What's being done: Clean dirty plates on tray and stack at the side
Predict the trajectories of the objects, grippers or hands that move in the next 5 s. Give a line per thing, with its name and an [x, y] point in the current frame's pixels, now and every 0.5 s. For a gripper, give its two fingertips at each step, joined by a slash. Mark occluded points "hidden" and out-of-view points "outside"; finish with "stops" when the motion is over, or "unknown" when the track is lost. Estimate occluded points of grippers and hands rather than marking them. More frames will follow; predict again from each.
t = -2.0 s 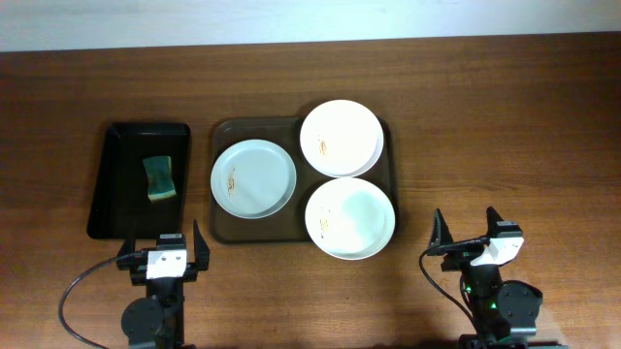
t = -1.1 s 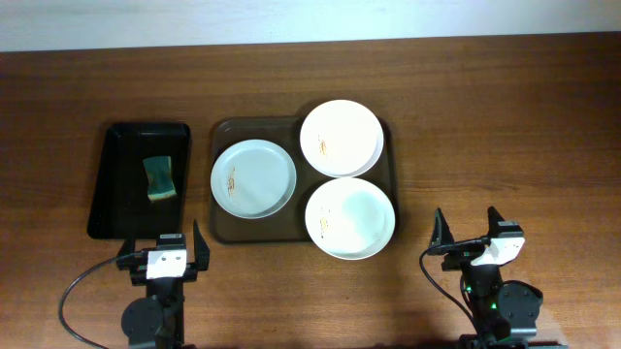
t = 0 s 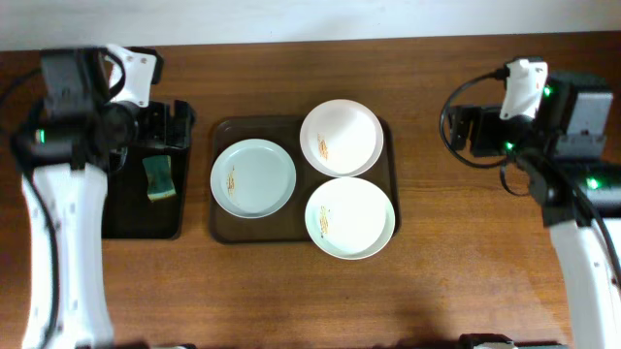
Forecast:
green and yellow sponge: [159, 178] [159, 178] [159, 178] [159, 178] [159, 178] [159, 178] [184, 166] [209, 160] [222, 174] [238, 180] [222, 162]
robot's left gripper: [138, 108]/[192, 115] [151, 128]/[196, 119] [108, 139]/[154, 120] [112, 147]/[152, 131] [150, 177]/[166, 171] [156, 181]/[165, 178] [157, 158]/[157, 158] [233, 160]/[233, 160] [220, 171]/[220, 171] [237, 182]/[237, 182] [221, 157]/[221, 157]
robot's right gripper: [446, 111]/[501, 107] [291, 151]/[331, 144] [270, 165]/[297, 163] [289, 174]/[294, 174] [291, 173]/[291, 173] [291, 173]/[291, 173] [290, 173]/[291, 173] [287, 173]/[288, 173] stops

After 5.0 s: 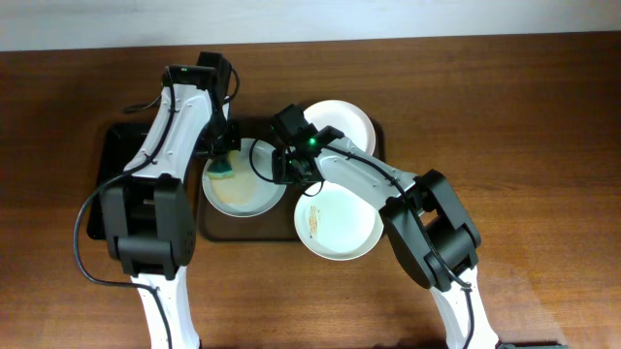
pale blue plate: [244, 177] [244, 177] [244, 177] [258, 173] [286, 140] [306, 115] [392, 114] [459, 163] stops
pale green plate: [339, 219] [339, 219] [339, 219] [339, 219] [339, 219] [339, 219] [339, 219] [339, 219] [338, 219] [333, 218] [306, 211]
green and yellow sponge: [222, 162] [227, 172] [215, 134] [210, 130] [190, 120] [192, 119] [201, 118] [217, 114] [218, 115] [224, 115] [227, 117]
robot's left gripper: [221, 157]/[221, 157] [227, 172]/[227, 172] [214, 131]/[214, 131] [214, 125]/[214, 125] [184, 118]/[184, 118] [186, 118]/[186, 118] [203, 116]/[203, 116] [213, 112]/[213, 112] [220, 112]/[220, 112] stops
robot's right gripper: [286, 174]/[286, 174] [286, 174]/[286, 174] [276, 173]/[289, 173] [302, 159]/[302, 159] [316, 126]/[316, 126] [310, 121]/[310, 121] [481, 114]/[482, 114] [492, 175]/[506, 184] [373, 125]/[392, 131] [375, 205]/[393, 208] [360, 230]/[360, 230]

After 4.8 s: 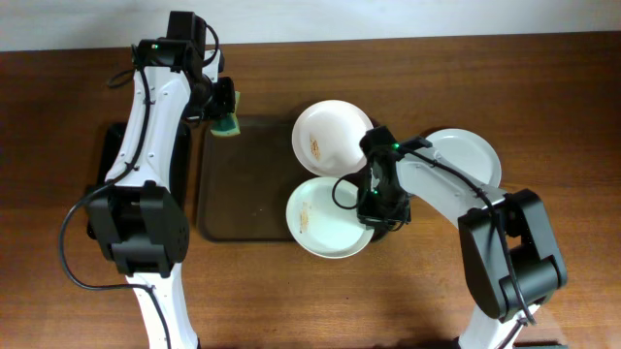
pale green plate: [331, 217] [268, 202] [266, 207] [263, 198] [260, 189] [257, 193] [253, 195] [256, 190] [259, 202] [298, 174] [317, 133]
green and yellow sponge: [227, 115] [226, 118] [224, 124] [228, 148] [231, 173] [249, 177] [234, 190] [250, 157] [239, 160] [223, 148] [219, 134]
robot's left gripper: [224, 112]/[224, 112] [224, 116]/[224, 116] [223, 121]/[223, 121] [222, 125]/[222, 125] [230, 169]/[230, 169] [265, 171]/[265, 171] [223, 201]/[223, 201] [255, 155]/[255, 155] [245, 175]/[245, 175] [215, 135]/[215, 135] [219, 131]/[219, 131]
robot's right gripper: [369, 228]/[373, 228] [310, 200]/[310, 200] [302, 193]/[311, 194] [301, 191]/[307, 192] [301, 191]/[301, 191] [302, 191]/[302, 191] [295, 195]/[296, 195] [300, 189]/[300, 189] [295, 198]/[295, 198] [332, 160]/[333, 160] [359, 125]/[359, 125]

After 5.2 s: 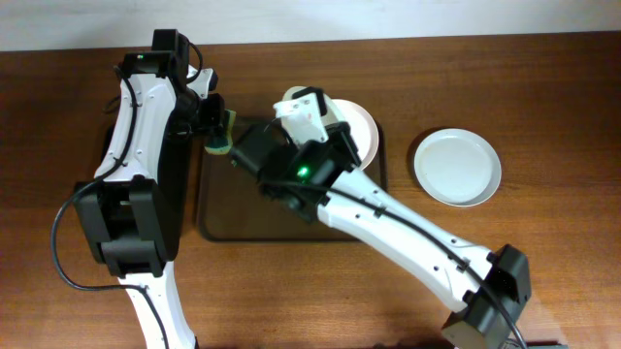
pale green plate: [312, 121] [310, 119] [456, 105] [457, 166] stops
pale pink plate: [337, 138] [337, 138] [337, 138] [337, 138] [337, 138] [337, 138] [315, 174] [314, 176] [303, 183] [276, 170] [277, 162]
green and yellow sponge: [220, 133] [220, 133] [220, 133] [221, 129] [223, 128] [224, 128] [224, 128] [224, 128] [224, 128] [228, 129] [247, 135]
robot's left gripper: [219, 131]/[219, 131] [219, 131]/[219, 131] [219, 130]/[219, 130] [219, 127]/[219, 127] [222, 126]/[222, 126] [223, 126]/[223, 126] [223, 126]/[223, 126] [223, 126]/[223, 126] [223, 126]/[223, 126] [223, 126]/[223, 126] [244, 131]/[244, 131]
robot's right gripper: [347, 126]/[347, 126] [334, 123]/[335, 123] [508, 116]/[508, 116] [487, 163]/[515, 179] [362, 138]/[375, 144] [352, 170]/[362, 172] [353, 189]/[355, 189] [335, 161]/[361, 145] [342, 175]/[342, 175] [316, 158]/[326, 160] [317, 164]/[317, 164]

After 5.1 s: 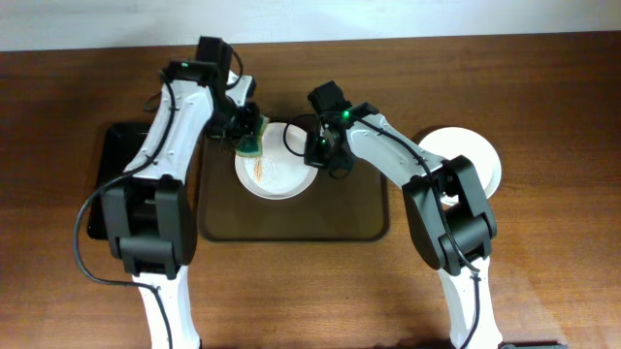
pale pink plate: [278, 161] [277, 160] [275, 161] [273, 166] [277, 166] [310, 151] [339, 132] [348, 109] [359, 121] [440, 144] [458, 162]
green and yellow sponge: [251, 137] [260, 156] [269, 153] [273, 162] [265, 171] [246, 152] [231, 138] [231, 138] [231, 138] [231, 138] [225, 133]
robot's left gripper: [250, 133]/[250, 133] [283, 169]/[283, 169] [245, 166]/[245, 166] [266, 140]/[266, 140] [278, 163]/[278, 163] [226, 134]/[226, 134] stops
robot's right gripper: [316, 164]/[317, 164] [316, 164]/[317, 164] [314, 166]/[314, 166] [313, 167]/[313, 167] [313, 167]/[313, 167] [319, 172]/[319, 172] [379, 128]/[379, 127] [371, 111]/[371, 111] [386, 126]/[386, 126] [515, 163]/[515, 163] [482, 174]/[502, 190]

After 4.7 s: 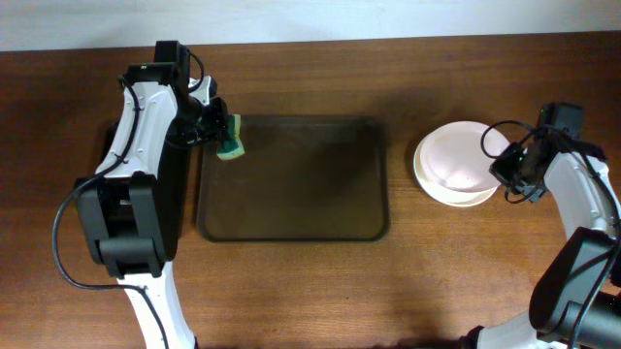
pale pink plate: [465, 157] [454, 165] stops
green and yellow sponge: [231, 138] [221, 130] [137, 158] [150, 169] stops
robot's left gripper: [228, 136]/[228, 136] [220, 129]/[220, 129] [134, 150]/[134, 150] [131, 143]/[160, 137] [116, 104]/[167, 92] [116, 104]/[167, 92] [116, 104]/[167, 92] [116, 104]/[167, 92] [16, 83]/[95, 64] [95, 199]/[158, 185] [140, 225]/[195, 219]
robot's right gripper: [505, 177]/[505, 177] [471, 167]/[502, 192] [457, 139]/[491, 160] [458, 140]/[496, 159] [518, 128]/[586, 141] [512, 132]/[580, 138] [448, 202]/[500, 200] [441, 210]/[490, 208] stops

